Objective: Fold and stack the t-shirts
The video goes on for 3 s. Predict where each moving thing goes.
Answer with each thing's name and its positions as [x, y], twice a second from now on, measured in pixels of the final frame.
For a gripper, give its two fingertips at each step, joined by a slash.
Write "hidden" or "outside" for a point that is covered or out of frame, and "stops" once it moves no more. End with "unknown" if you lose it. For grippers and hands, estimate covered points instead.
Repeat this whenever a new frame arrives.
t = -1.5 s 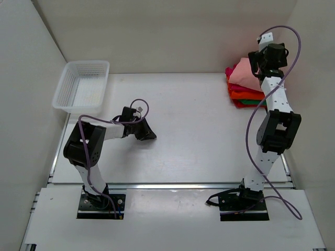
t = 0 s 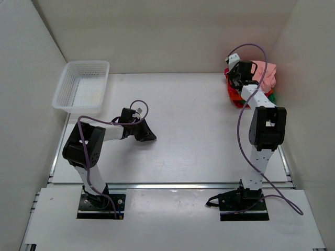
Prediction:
robot's left gripper: [153, 139]/[156, 138] [153, 140]/[156, 138] [153, 140]/[156, 138] [153, 142]/[155, 140] [135, 137]/[143, 135] [114, 147]/[131, 148] [112, 150]/[128, 153]
robot's right gripper: [237, 80]/[237, 80] [243, 78]/[243, 78] [244, 84]/[244, 84] [236, 78]/[254, 72] [227, 96]/[246, 95] [201, 114]/[218, 109] [201, 130]/[217, 124]

